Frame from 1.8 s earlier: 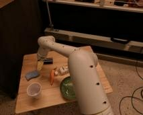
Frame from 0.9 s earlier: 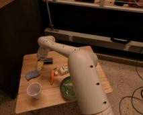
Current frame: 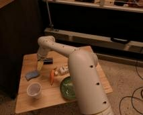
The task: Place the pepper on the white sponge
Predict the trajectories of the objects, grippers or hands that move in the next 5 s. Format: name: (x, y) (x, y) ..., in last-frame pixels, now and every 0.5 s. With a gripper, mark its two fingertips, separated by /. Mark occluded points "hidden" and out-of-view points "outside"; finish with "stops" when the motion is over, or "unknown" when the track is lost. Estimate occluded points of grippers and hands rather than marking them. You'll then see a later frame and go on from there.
robot's right gripper: (38, 70)/(37, 59) (38, 70)/(38, 58) (44, 65)/(39, 53) (45, 65)/(38, 52) (46, 65)/(33, 56) (46, 65)/(31, 58) (50, 69)/(35, 64) (52, 70)/(36, 66) (52, 70)/(35, 66) (51, 71)/(35, 68) (52, 72)/(36, 70)

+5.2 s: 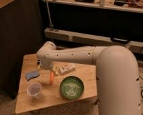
orange carrot-shaped pepper: (52, 77) (52, 77) (52, 77) (52, 77) (52, 77) (52, 77) (52, 77) (52, 77) (51, 76) (47, 73) (43, 72)
robot's right gripper: (53, 73)/(37, 72) (57, 75)/(42, 74) (54, 77)/(45, 76) (56, 77)/(46, 77) (56, 78)/(46, 77) (55, 77)/(45, 77) (56, 74)/(47, 73) (56, 73)/(48, 73) (51, 72)/(50, 72) (45, 67)/(44, 67) (43, 66)/(42, 66)

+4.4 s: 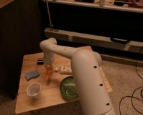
orange carrot-shaped pepper: (48, 74) (44, 72) (40, 71) (38, 70) (34, 70) (32, 70) (32, 70) (30, 72) (28, 74) (28, 74) (28, 75)
robot's right gripper: (47, 69)/(46, 69) (43, 66)/(42, 66) (42, 66)/(42, 66) (42, 66)/(41, 65) (38, 67)/(38, 66) (37, 67)/(37, 66) (36, 68)/(36, 67) (35, 69)/(34, 69) (34, 72)/(32, 70) (35, 75)/(30, 67) (36, 76)/(29, 66)

